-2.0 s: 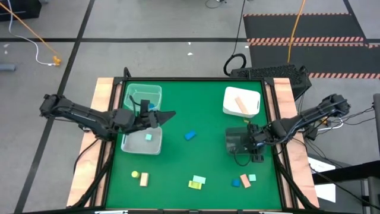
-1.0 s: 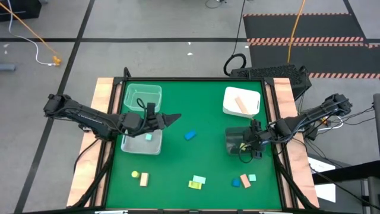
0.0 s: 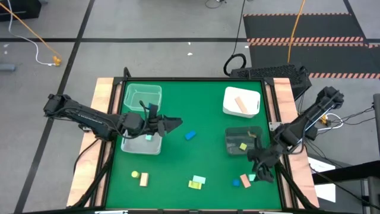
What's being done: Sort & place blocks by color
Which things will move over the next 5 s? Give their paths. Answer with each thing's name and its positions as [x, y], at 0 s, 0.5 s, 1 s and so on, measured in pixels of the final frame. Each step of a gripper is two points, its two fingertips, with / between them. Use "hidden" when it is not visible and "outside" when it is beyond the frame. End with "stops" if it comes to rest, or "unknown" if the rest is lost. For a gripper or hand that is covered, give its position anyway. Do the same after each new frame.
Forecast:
mint green cube: [252, 178] [252, 178] [252, 177] [250, 175] [250, 177] [239, 145] [229, 125] [206, 130] [197, 134] stops
robot's left gripper: [181, 119]/[183, 122] [181, 117]/[183, 120] [181, 118]/[183, 120] [180, 118]/[183, 120] [181, 119]/[183, 120] [182, 118]/[183, 120] [189, 119]/[185, 119] [198, 130]/[193, 130] [199, 134]/[194, 134] [199, 135]/[197, 135] [198, 132]/[196, 133]
robot's right gripper: [255, 181]/[253, 173] [257, 188]/[251, 178] [256, 182]/[250, 173] [252, 178]/[249, 172] [251, 181]/[249, 177] [238, 152]/[238, 147] [233, 125]/[232, 120] [204, 134]/[204, 127] [195, 137]/[195, 130] [194, 138]/[194, 131] [207, 137]/[207, 125]

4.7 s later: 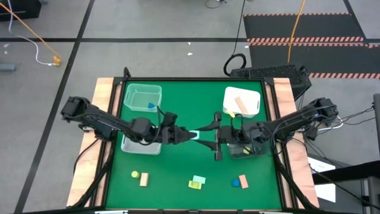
mint green cube: [194, 135] [195, 133] [182, 126] hidden hidden hidden hidden hidden [141, 146] stops
blue rectangular block: hidden [190, 136] [190, 136] [190, 136] [190, 136] [190, 136] [190, 136] [190, 136] [191, 136] [191, 133] [192, 119]
robot's left gripper: [198, 134]/[196, 134] [199, 131]/[197, 131] [183, 126]/[186, 126] [139, 130]/[144, 132] [137, 136]/[142, 138] [138, 138]/[144, 139] [137, 139]/[147, 141] [145, 138]/[155, 140] [156, 135]/[166, 138] [172, 136]/[180, 140] [179, 123]/[186, 124]
robot's right gripper: [196, 139]/[196, 129] [215, 134]/[214, 122] [220, 132]/[221, 122] [210, 126]/[214, 118] [196, 130]/[200, 122] [191, 139]/[192, 130] [193, 138]/[191, 129] [190, 138]/[188, 129] [191, 140]/[189, 132] [190, 136]/[189, 132] [191, 121]/[191, 116]

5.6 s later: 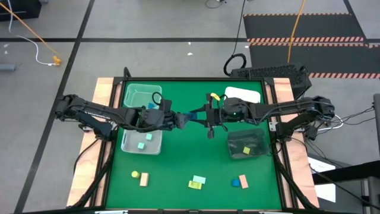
blue rectangular block: [190, 117] [192, 117] [180, 102] hidden hidden hidden [144, 100] hidden hidden [144, 100] [144, 100]
robot's left gripper: [190, 115]/[193, 115] [191, 115]/[192, 115] [177, 99]/[179, 99] [150, 92]/[152, 92] [142, 98]/[144, 98] [142, 97]/[146, 97] [143, 92]/[151, 92] [156, 95]/[164, 93] [179, 130]/[184, 132] [148, 180]/[157, 177] [128, 183]/[139, 181]
robot's right gripper: [190, 118]/[190, 113] [196, 122]/[196, 111] [219, 122]/[220, 112] [210, 121]/[212, 114] [205, 124]/[206, 117] [198, 137]/[200, 129] [201, 144]/[202, 136] [207, 147]/[207, 138] [207, 155]/[206, 146] [206, 161]/[204, 151] [205, 158]/[203, 149]

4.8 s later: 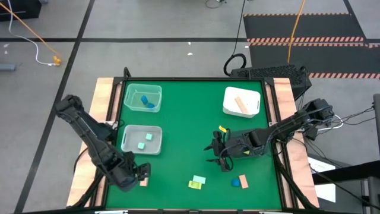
robot's left gripper: [133, 183]/[144, 180] [128, 178]/[139, 176] [130, 174]/[141, 173] [131, 175]/[140, 174] [133, 174]/[138, 174] [151, 156]/[155, 155] [176, 131]/[180, 130] [188, 119]/[191, 120] [189, 119]/[192, 120] [189, 121]/[192, 121] [188, 122]/[193, 123]
robot's right gripper: [206, 160]/[204, 150] [204, 155]/[203, 145] [203, 153]/[202, 143] [203, 153]/[202, 143] [204, 153]/[203, 143] [205, 142]/[205, 132] [208, 138]/[207, 127] [197, 128]/[199, 117] [190, 127]/[191, 116] [190, 124]/[191, 116] [191, 129]/[191, 124]

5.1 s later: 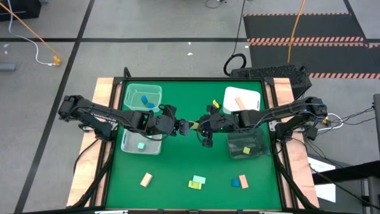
yellow cylinder: [193, 125] [222, 129] [242, 133] hidden hidden hidden hidden [258, 140] stops
robot's left gripper: [188, 122]/[194, 123] [188, 120]/[193, 121] [185, 121]/[192, 122] [185, 121]/[192, 122] [185, 122]/[191, 124] [184, 146]/[187, 153] [152, 173]/[159, 177] [139, 177]/[148, 178] [141, 175]/[149, 177] [145, 177]/[152, 180] [155, 182]/[160, 183]
robot's right gripper: [193, 129]/[194, 124] [227, 134]/[228, 130] [249, 142]/[250, 138] [249, 146]/[250, 143] [245, 153]/[248, 145] [238, 154]/[239, 147] [237, 153]/[236, 144] [231, 145]/[231, 136] stops

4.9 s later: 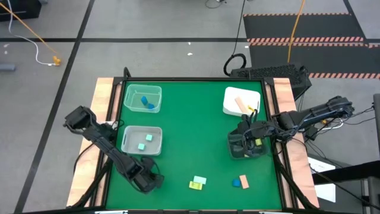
light pink block: hidden [192, 149] [196, 135] [199, 125] [201, 126] [206, 127] [209, 128] hidden hidden [230, 108] [230, 108]
robot's left gripper: [150, 181]/[155, 183] [183, 162]/[186, 162] [199, 123]/[201, 124] [199, 121]/[201, 123] [200, 123]/[202, 125] [199, 122]/[202, 125] [199, 119]/[203, 123] [199, 119]/[203, 123] [199, 119]/[203, 123] [199, 131]/[203, 136] [194, 153]/[197, 162]
robot's right gripper: [231, 143]/[230, 134] [227, 135]/[228, 126] [213, 135]/[214, 129] [203, 133]/[203, 128] [196, 134]/[196, 130] [197, 133]/[196, 131] [212, 129]/[212, 127] [235, 105]/[238, 103] [237, 101]/[242, 99] [233, 108]/[237, 105] [235, 114]/[238, 110]

